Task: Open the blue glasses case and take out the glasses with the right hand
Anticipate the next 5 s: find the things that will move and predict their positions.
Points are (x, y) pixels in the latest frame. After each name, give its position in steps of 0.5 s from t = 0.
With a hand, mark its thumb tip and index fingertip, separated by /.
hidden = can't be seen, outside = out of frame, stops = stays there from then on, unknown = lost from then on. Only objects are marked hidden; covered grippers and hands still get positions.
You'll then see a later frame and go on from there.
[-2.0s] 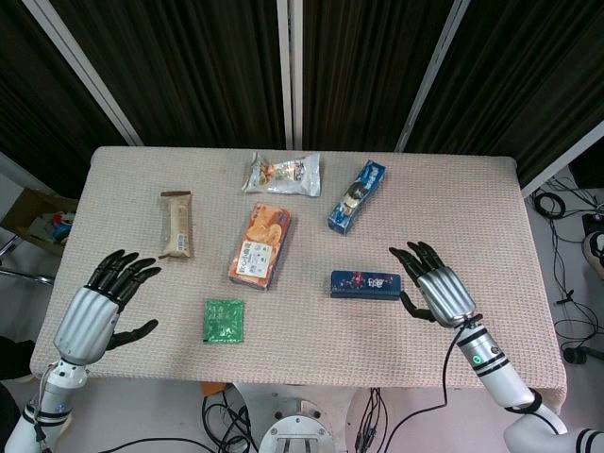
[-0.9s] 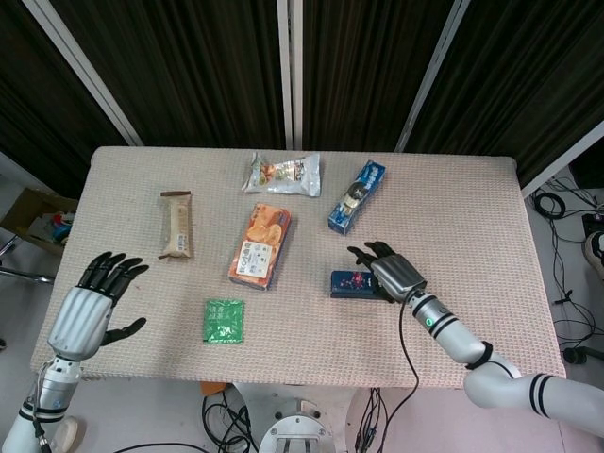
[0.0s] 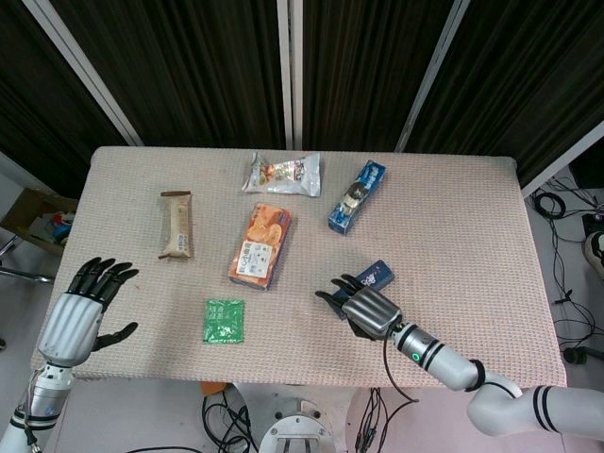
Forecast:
blue glasses case: (361, 290) (361, 290) (357, 288) (329, 280) (323, 287) (327, 290) (327, 290) (327, 289) (339, 293) (344, 281) (343, 279)
left robot hand: (137, 324)/(139, 271) (138, 324)/(141, 272) (137, 324)/(139, 271) (132, 326)/(134, 273) (129, 327)/(130, 274) (131, 327)/(132, 274) (129, 327)/(129, 274) (128, 327)/(128, 275) (125, 329)/(124, 276) stops
right robot hand: (347, 318)/(315, 293) (421, 308)/(396, 278) (395, 293)/(372, 270) (345, 288)/(320, 254) (324, 295)/(296, 275) (340, 299)/(316, 260) (341, 296)/(319, 263) (339, 293)/(320, 267) (349, 286)/(337, 276) (346, 268)/(333, 251) (364, 273)/(346, 260)

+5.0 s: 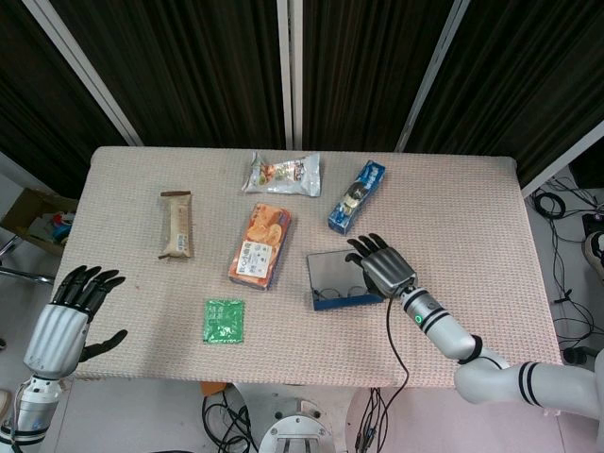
blue glasses case: (343, 279) (343, 279) (338, 297) (339, 305) (354, 310) (382, 321) (381, 320) (381, 320) (381, 320) (372, 311) (344, 283)
thin-framed glasses: (343, 294) (343, 294) (327, 306) hidden hidden (373, 306) (372, 305) (372, 305) (372, 305) (365, 295) (338, 270)
right robot hand: (364, 273)/(346, 260) (381, 299)/(365, 290) (348, 323)/(332, 315) (313, 316)/(296, 309) (335, 307)/(320, 298) (380, 293)/(368, 281) (369, 299)/(355, 280) (370, 297)/(360, 285) (370, 296)/(362, 287) (361, 288)/(356, 278) (337, 264)/(330, 252)

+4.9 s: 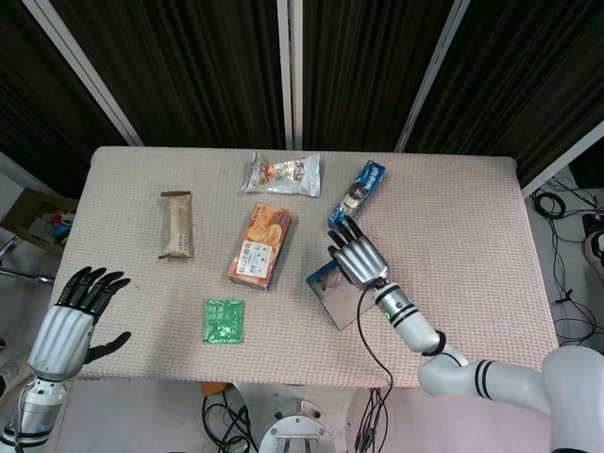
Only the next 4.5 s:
blue glasses case: (346, 287) (333, 268) stops
thin-framed glasses: (341, 273) (329, 259) (328, 273) (335, 296) (335, 296) (335, 296) (335, 296) (332, 294) (305, 316) (278, 337)
right robot hand: (339, 267)/(332, 256) (327, 251)/(321, 238) (323, 254)/(316, 240) (327, 263)/(320, 248) (337, 285)/(329, 269) (339, 294)/(334, 282) (337, 293)/(334, 285) (335, 291)/(333, 285) (302, 299)/(297, 289) (273, 317)/(267, 306)

